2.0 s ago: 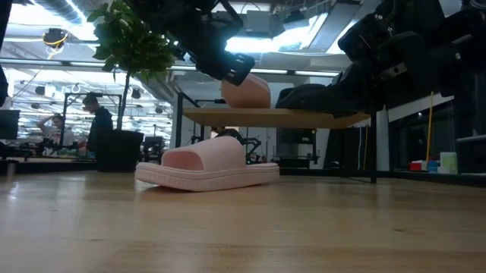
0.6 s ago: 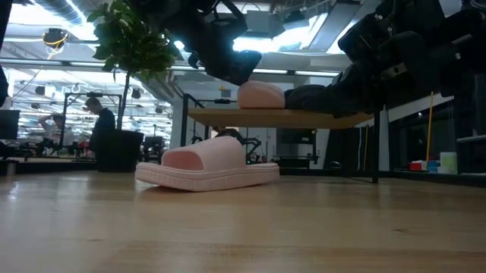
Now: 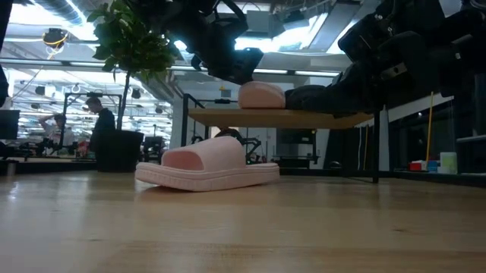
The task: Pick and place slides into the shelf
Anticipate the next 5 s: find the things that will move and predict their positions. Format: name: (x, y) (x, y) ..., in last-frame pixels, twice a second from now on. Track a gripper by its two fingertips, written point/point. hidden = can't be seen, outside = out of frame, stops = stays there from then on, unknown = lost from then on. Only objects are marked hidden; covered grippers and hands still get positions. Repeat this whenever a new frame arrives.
robot's left gripper: (245, 83)/(253, 85) (247, 82)/(255, 85) (244, 62)/(251, 67) (244, 19)/(251, 24) (208, 36)/(214, 37) (180, 63)/(183, 62) (158, 90)/(156, 88) (174, 116)/(172, 118) (183, 118)/(180, 127) (172, 131)/(166, 144) (176, 144)/(169, 156)
robot's right gripper: (305, 109)/(305, 109) (305, 109)/(305, 109) (306, 109)/(305, 109) (307, 112)/(306, 113) (308, 111)/(307, 111) (304, 104)/(304, 105) (301, 94)/(300, 94) (298, 97)/(297, 97) stops

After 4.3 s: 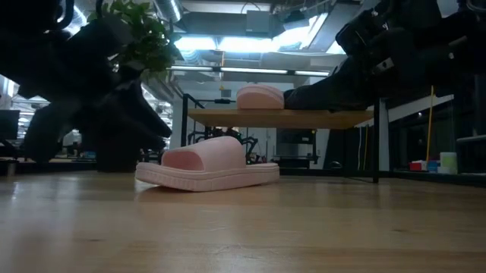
pink slide sandal: (207, 167) (209, 167) (211, 167) (213, 167) (214, 166) (215, 165) (215, 162) (203, 111) (197, 60) (199, 46) (203, 42)
robot's left gripper: (171, 135)/(165, 146) (174, 138)/(168, 151) (180, 154)/(174, 167) (186, 147)/(181, 160) (188, 146)/(184, 159) (190, 150)/(188, 156) (189, 150)/(189, 150) (177, 97)/(177, 97) (162, 28)/(162, 28) outside (185, 17)/(185, 17)
robot's right gripper: (298, 99)/(298, 99) (297, 100)/(296, 100) (297, 100)/(296, 100) (297, 100)/(296, 100) (297, 100)/(296, 100) (297, 100)/(296, 100) (296, 100)/(296, 100) (297, 103)/(297, 104) (303, 121)/(303, 121) stops

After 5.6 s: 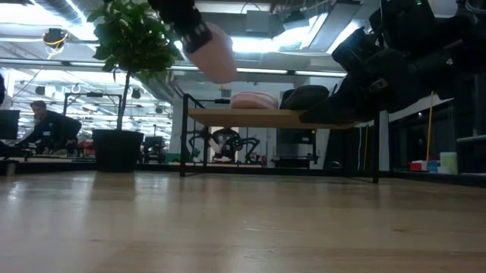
pink slide sandal: (254, 101) (254, 101) (261, 101) (267, 101) (269, 101) stops
pink slide sandal: (211, 53) (214, 72) (221, 78) (228, 83) (228, 86) (229, 88) stops
wooden shelf with black frame: (280, 131) (280, 131) (287, 131) (294, 131) stops
black slide sandal: (306, 98) (306, 98) (312, 98) (318, 98) (319, 98) stops
robot's left gripper: (197, 31)/(197, 31) (204, 49)/(204, 49) (210, 60)/(210, 60) (221, 68)/(221, 68) (219, 70)/(219, 70) (218, 75)/(218, 76) (221, 76)/(222, 78) (223, 75)/(226, 81) (222, 68)/(227, 76) (228, 72)/(232, 80) (231, 71)/(233, 80)

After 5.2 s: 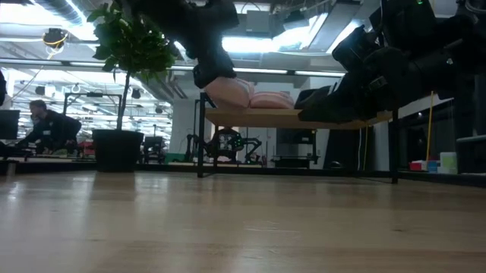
robot's left gripper: (233, 67)/(235, 76) (235, 32)/(238, 39) (207, 46)/(210, 52) (207, 72)/(207, 72) (207, 92)/(207, 92) (215, 90)/(215, 90) (213, 80)/(213, 80) (207, 25)/(207, 25) (182, 28)/(182, 28) (140, 28)/(140, 28) (130, 66)/(130, 66)
robot's right gripper: (301, 119)/(301, 120) (301, 120)/(301, 120) (301, 120)/(301, 120) (301, 119)/(301, 120) (301, 118)/(301, 119) (301, 118)/(300, 118) (301, 118)/(300, 118) (299, 64)/(299, 65) (358, 5)/(358, 5) (401, 18)/(400, 19) (404, 25)/(404, 26)

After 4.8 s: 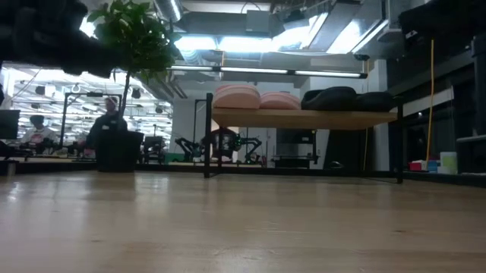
robot's left gripper: (132, 58)/(132, 58) (125, 64)/(125, 64) (124, 77)/(124, 77) stops
robot's right gripper: (406, 17)/(406, 18) (402, 40)/(402, 40) (409, 46)/(409, 47) (400, 43)/(398, 45) (400, 44)/(397, 45) (397, 56)/(395, 57) (386, 65)/(385, 66) (387, 58)/(385, 59) stops

